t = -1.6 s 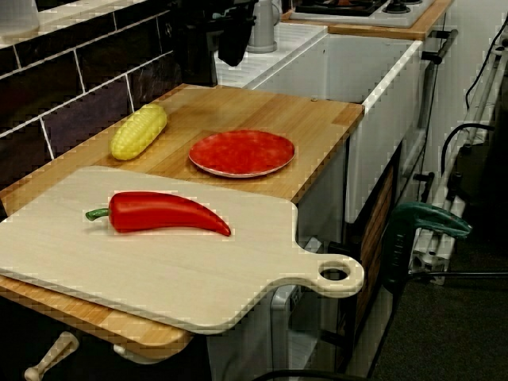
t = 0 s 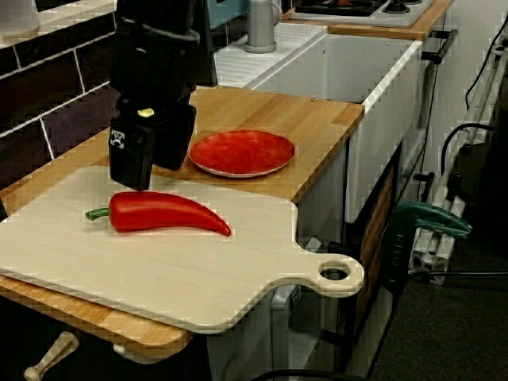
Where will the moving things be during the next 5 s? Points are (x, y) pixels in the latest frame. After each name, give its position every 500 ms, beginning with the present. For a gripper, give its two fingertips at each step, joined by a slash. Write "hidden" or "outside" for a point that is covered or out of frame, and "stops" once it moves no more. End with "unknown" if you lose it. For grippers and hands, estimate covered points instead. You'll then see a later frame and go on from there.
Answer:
red chili pepper: (158, 213) (154, 213) (153, 214) (152, 215) (151, 216) (152, 212) (161, 190) (170, 168) (195, 125) (213, 112) (223, 123)
black robot gripper: (132, 187)/(167, 168) (133, 194)/(169, 174) (132, 197)/(167, 176) (130, 200)/(164, 177) (128, 222)/(162, 194) (129, 238)/(162, 207) (142, 212)/(172, 188) (156, 185)/(183, 168) (184, 141)/(211, 128) (202, 127)/(231, 116) (212, 136)/(242, 125)

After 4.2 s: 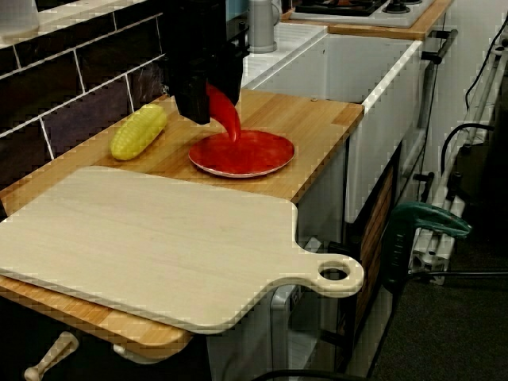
red chili pepper: (206, 106) (217, 116) (227, 127) (230, 136) (228, 142) (226, 148) stops
black robot gripper: (196, 122)/(225, 110) (206, 131)/(235, 119) (216, 139)/(246, 128) (212, 137)/(246, 125) (198, 126)/(238, 113) (182, 118)/(229, 105) (160, 118)/(212, 112) (166, 99)/(219, 104) (180, 80)/(232, 93) (179, 80)/(230, 95) (178, 79)/(228, 96)

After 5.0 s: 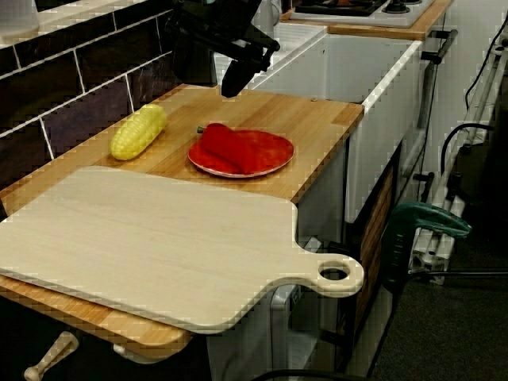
yellow corn cob: (139, 132) (139, 132) (139, 132) (139, 132) (139, 132) (139, 132) (139, 132) (139, 132) (141, 131) (148, 130) (151, 129)
black robot gripper: (178, 79)/(228, 96) (144, 93)/(196, 108) (121, 101)/(174, 115) (115, 103)/(168, 116) (109, 104)/(162, 117) (107, 106)/(160, 117) (107, 107)/(161, 117) (114, 113)/(166, 123) (120, 119)/(171, 130) (127, 127)/(179, 137) (130, 130)/(176, 138)

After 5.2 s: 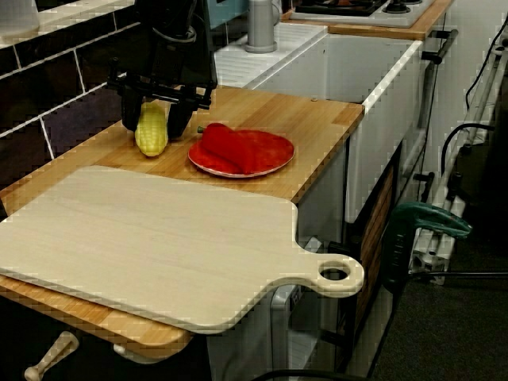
yellow corn cob: (152, 129) (157, 129) (162, 129) (164, 122) (172, 114) (187, 104) (202, 94) (219, 87) (237, 79) (253, 74) (258, 77)
black robot gripper: (131, 130)/(173, 137) (137, 131)/(178, 137) (142, 133)/(183, 137) (145, 126)/(186, 129) (152, 117)/(193, 121) (167, 107)/(208, 111) (183, 96)/(223, 102) (201, 89)/(240, 93) (220, 82)/(258, 83) (236, 77)/(272, 76) (243, 80)/(276, 77)

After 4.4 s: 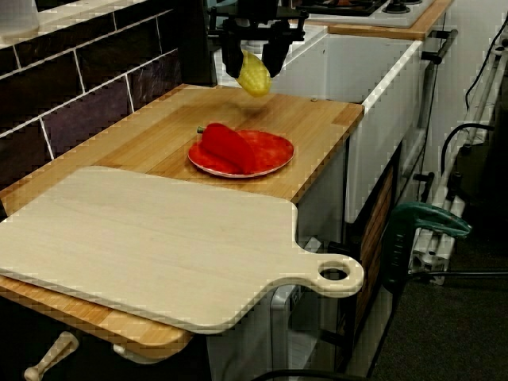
yellow corn cob: (252, 73) (257, 77) (263, 80) (268, 83) (270, 91) (271, 100) (272, 106) stops
black robot gripper: (235, 77)/(271, 76) (242, 79)/(275, 76) (249, 82)/(279, 77) (256, 84)/(283, 77) (257, 91)/(283, 83) (256, 99)/(282, 91) (250, 105)/(277, 97) (235, 111)/(266, 101) (220, 117)/(254, 105) (209, 125)/(246, 112) (215, 144)/(249, 132)

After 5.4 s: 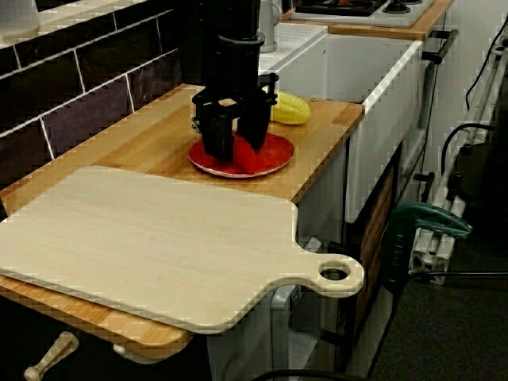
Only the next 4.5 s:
red chili pepper: (229, 148) (215, 134) (202, 120) (182, 126) (157, 145) (142, 160) (133, 170) (128, 178) (136, 177) (143, 175)
black robot gripper: (220, 160)/(252, 148) (208, 147)/(237, 135) (195, 134)/(223, 122) (176, 141)/(203, 127) (151, 159)/(178, 145) (135, 173)/(163, 158) (126, 185)/(156, 169) (120, 194)/(151, 176) (122, 193)/(162, 172) (125, 192)/(170, 168)

